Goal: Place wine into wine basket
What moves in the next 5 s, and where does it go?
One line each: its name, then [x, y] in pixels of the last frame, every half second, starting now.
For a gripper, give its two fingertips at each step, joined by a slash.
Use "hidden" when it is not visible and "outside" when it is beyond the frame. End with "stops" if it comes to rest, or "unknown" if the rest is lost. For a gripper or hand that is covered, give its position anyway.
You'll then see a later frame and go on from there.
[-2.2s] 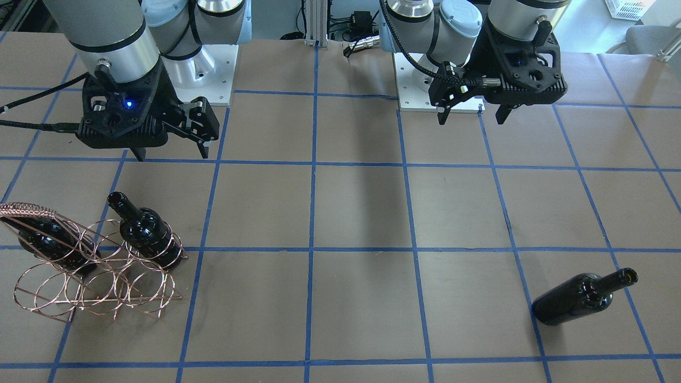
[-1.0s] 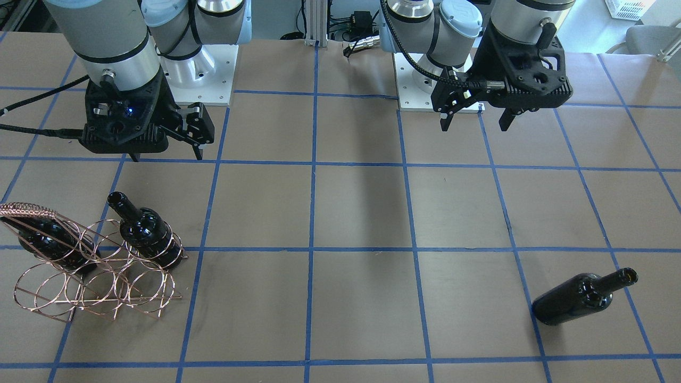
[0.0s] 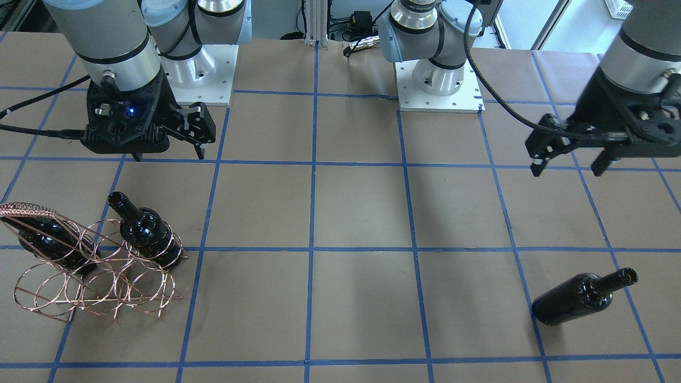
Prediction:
dark wine bottle: [579, 298] [579, 298] [579, 298] [579, 298] [579, 298] [579, 298] [579, 298] [579, 298] [548, 284] [510, 266] [446, 232]
robot's left gripper: [589, 172]/[533, 172] [640, 221]/[586, 223] [649, 251]/[596, 251] [652, 275]/[598, 272] [645, 287]/[593, 283] [633, 284]/[590, 280] [622, 283]/[596, 281] [619, 283]/[599, 282] [617, 281]/[599, 280] [572, 259]/[552, 258] [466, 204]/[448, 205]

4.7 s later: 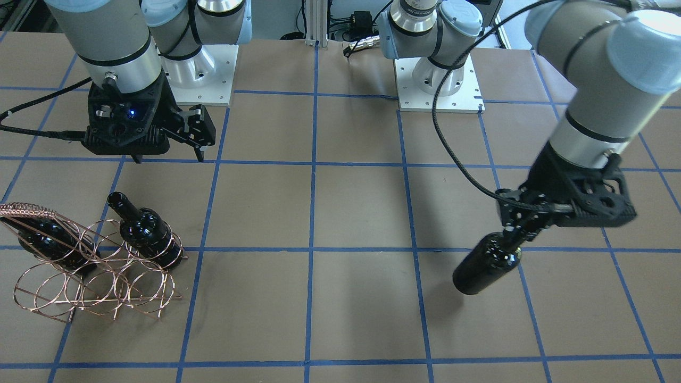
dark wine bottle: [493, 259] [410, 212] [350, 181] [339, 180] [333, 180] stops
robot's left gripper: [528, 238]/[509, 238] [419, 175]/[401, 177] [358, 145]/[342, 148] [349, 150]/[333, 152] [344, 153]/[329, 156] [344, 155]/[329, 158] [343, 159]/[327, 162] [343, 161]/[328, 164] [345, 160]/[326, 164] [358, 152]/[315, 159] [396, 136]/[347, 138]

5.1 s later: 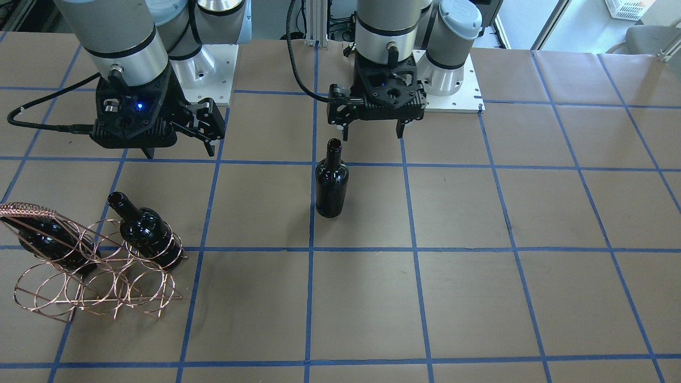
dark wine bottle: [332, 183] [332, 183] [332, 183] [332, 183] [332, 183] [332, 183] [332, 183] [332, 183] [332, 183] [334, 182] [304, 179]
robot's left gripper: [413, 134]/[363, 134] [466, 131]/[413, 128] [485, 132]/[431, 127] stops
robot's right gripper: [214, 153]/[159, 155] [262, 144]/[209, 144] [324, 136]/[275, 134] [349, 138]/[303, 137] [350, 149]/[308, 148] [352, 159]/[311, 159] [350, 161]/[314, 161] [347, 161]/[321, 161] [346, 160]/[325, 160] [344, 160]/[329, 160] [334, 162]/[319, 163]

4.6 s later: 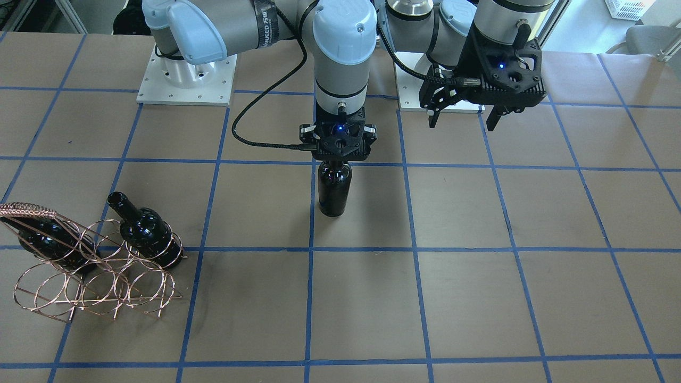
dark wine bottle: [334, 182] [298, 178] [260, 174] [201, 166] [142, 159] [106, 164] [88, 179] [71, 194] [70, 202] [75, 208] [79, 214]
robot's right gripper: [345, 160]/[330, 160] [328, 162]/[313, 163] [265, 146]/[248, 148] [194, 131]/[175, 132] [128, 124]/[107, 125] [66, 122]/[43, 124] [50, 144]/[26, 147] [51, 168]/[28, 172] [57, 177]/[35, 182] [59, 182]/[37, 186] [63, 187]/[41, 192]

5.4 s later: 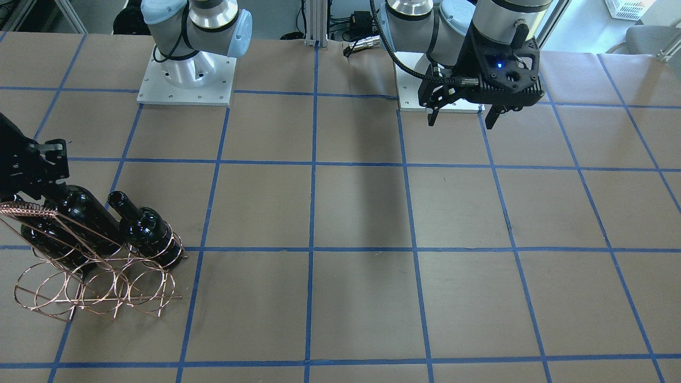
dark wine bottle: [81, 217] [85, 223] [89, 228] [91, 232] [93, 233] stops
robot's right gripper: [65, 193]/[44, 198] [67, 206]/[46, 211] [71, 214]/[50, 220] [75, 216]/[55, 222] [80, 217]/[61, 223] [82, 217]/[63, 222] [86, 215]/[67, 221] [91, 209]/[52, 220] [73, 178]/[9, 192] [68, 153]/outside [96, 150]/[29, 147]

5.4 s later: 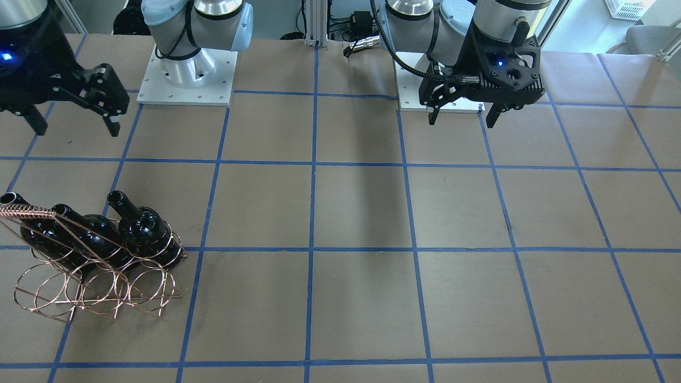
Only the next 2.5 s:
robot's right gripper: [133, 131]/[66, 132] [189, 122]/[127, 132] [191, 123]/[131, 132] [188, 128]/[129, 135] [181, 126]/[121, 130] [177, 128]/[117, 132]

